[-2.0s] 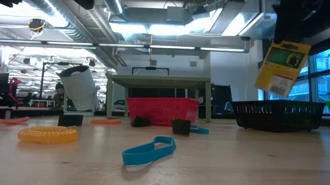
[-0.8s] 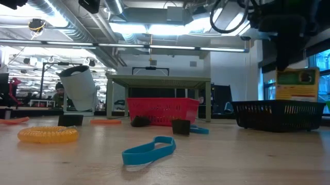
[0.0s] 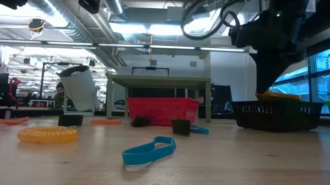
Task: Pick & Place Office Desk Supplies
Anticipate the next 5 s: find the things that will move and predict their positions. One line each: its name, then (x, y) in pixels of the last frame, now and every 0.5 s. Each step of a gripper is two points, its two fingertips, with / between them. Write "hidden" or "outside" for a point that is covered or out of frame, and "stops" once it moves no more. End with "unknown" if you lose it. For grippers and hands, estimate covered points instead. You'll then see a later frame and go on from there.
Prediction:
yellow cardboard package: (278, 105) (275, 113) stops
black wristband: (181, 127) (181, 127) (181, 127) (181, 127) (181, 127) (181, 127) (181, 127) (175, 127) (167, 126) (164, 127) (188, 106)
robot's right gripper: (259, 93)/(259, 93) (248, 94)/(249, 94) (247, 94)/(249, 95) (223, 56)/(227, 60) (184, 42)/(187, 48) (183, 52)/(186, 56) (175, 86)/(179, 89) (179, 125)/(184, 127) (165, 121)/(175, 125) (166, 140)/(173, 141) (172, 134)/(173, 134)

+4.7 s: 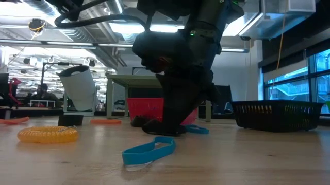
black wristband: (164, 128) (204, 92) (243, 55) hidden hidden hidden hidden hidden hidden hidden hidden
robot's left gripper: outside outside outside outside outside (140, 2)/outside (148, 18)/(146, 15) (140, 31)/(138, 28) (131, 44)/(129, 42) (122, 47)/(119, 45) (79, 32)/(73, 28)
robot's right gripper: (170, 141)/(171, 141) (184, 114)/(184, 114) (242, 56)/(242, 56) outside outside outside outside outside outside outside outside

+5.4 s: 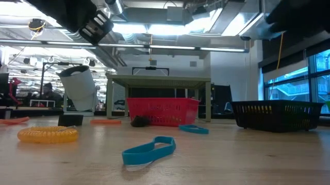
yellow spiral coil bracelet: (48, 135) (48, 135) (49, 134) (49, 134) (51, 125) (58, 83) (105, 71) (152, 60) (158, 85) (153, 94) (153, 100)
robot's left gripper: (74, 29)/(62, 20) (61, 76)/(38, 66) (69, 117)/(48, 118) (67, 140)/(50, 143) (57, 140)/(56, 141) (73, 89)/(72, 88) (132, 29)/(132, 29) (155, 61)/(155, 61) (160, 84)/(160, 84) (155, 92)/(155, 92) (153, 95)/(153, 95)
robot's right gripper: (269, 23)/(271, 31) (249, 41)/(254, 46) (246, 37)/(251, 43) (234, 17)/(238, 25) (229, 19)/(233, 26) (230, 26)/(233, 32) (230, 27)/(232, 33) (230, 27)/(233, 34) (229, 24)/(232, 32) stops

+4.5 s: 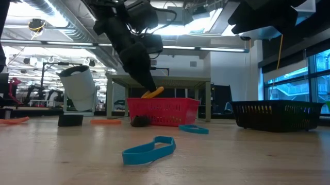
yellow spiral coil bracelet: (153, 94) (153, 100) (153, 107) stops
robot's left gripper: (155, 92)/(155, 92) (153, 95)/(153, 95) (153, 94)/(153, 95) (157, 85)/(157, 85) (128, 53)/(124, 48) (62, 51)/(59, 48) (14, 83)/(3, 80) (9, 104)/outside (9, 111)/outside (8, 117)/outside outside

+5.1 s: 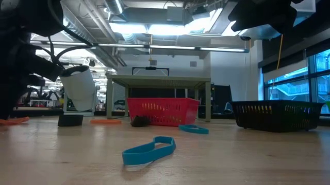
orange rubber wristband: (13, 121) (28, 104) (43, 87) hidden hidden hidden hidden hidden hidden hidden hidden
robot's left gripper: outside outside (50, 80)/(50, 80) outside outside outside outside outside outside outside (21, 8)/outside
robot's right gripper: (230, 21)/(232, 30) (230, 20)/(232, 29) (227, 15)/(229, 25) outside outside outside outside outside outside outside (261, 18)/(261, 18)

